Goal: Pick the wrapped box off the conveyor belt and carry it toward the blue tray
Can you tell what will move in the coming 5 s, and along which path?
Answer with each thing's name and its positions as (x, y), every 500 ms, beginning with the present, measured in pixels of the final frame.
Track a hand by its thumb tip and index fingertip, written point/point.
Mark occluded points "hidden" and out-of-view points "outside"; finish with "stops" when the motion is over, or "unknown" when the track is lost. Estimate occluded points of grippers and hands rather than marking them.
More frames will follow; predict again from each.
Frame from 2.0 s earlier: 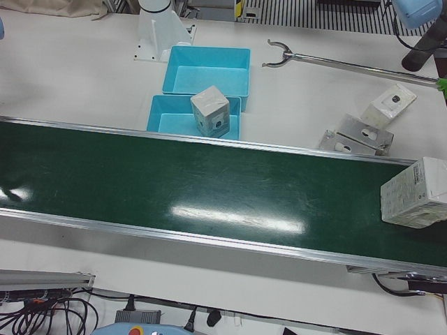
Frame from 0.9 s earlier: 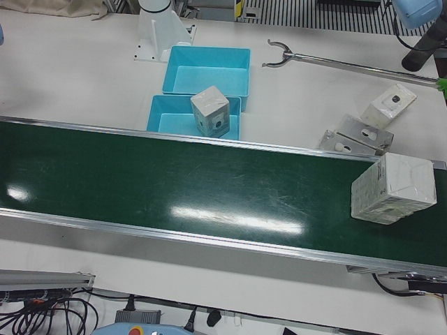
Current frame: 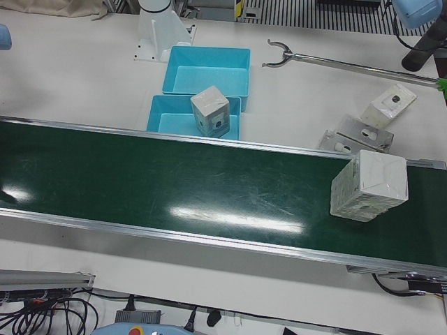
large plastic-wrapped white box: (368, 186) (357, 184) (340, 182) (327, 180) (315, 179) (301, 177) (284, 176) (268, 174) (252, 172) (236, 170) (221, 168)

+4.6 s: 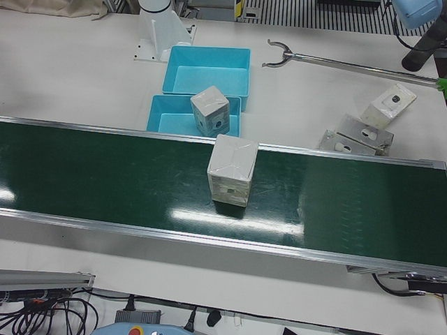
large plastic-wrapped white box: (233, 170) (218, 168) (203, 167) (189, 165) (176, 164) (162, 162) (150, 161) (138, 160) (126, 158) (112, 157) (98, 155)
white and black five-fingered robot hand: outside outside (37, 105)/(20, 174) (37, 104)/(20, 173) (37, 104)/(20, 170) (36, 103)/(19, 167) (36, 104)/(17, 167) (35, 106)/(15, 168) (35, 108)/(14, 170) (38, 112)/(19, 169) (40, 116)/(23, 169)

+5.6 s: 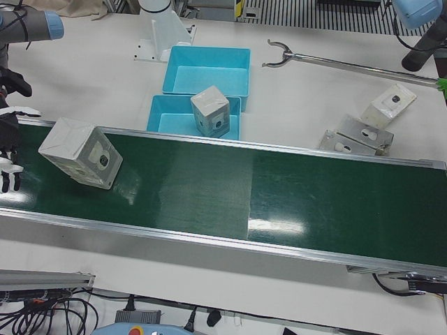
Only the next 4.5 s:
large plastic-wrapped white box: (81, 153) (69, 151) (57, 150) (45, 149) (50, 149) (66, 133) (90, 107) (113, 80) (137, 72) (160, 76)
white and black five-fingered robot hand: (40, 114)/(23, 169) (42, 116)/(27, 171) (43, 118)/(31, 172) (44, 119)/(34, 174) (48, 125)/(42, 163) (64, 112)/(59, 140) (86, 87)/(83, 108) (108, 61)/(106, 77) (132, 49)/(131, 73) (156, 47)/(157, 87)

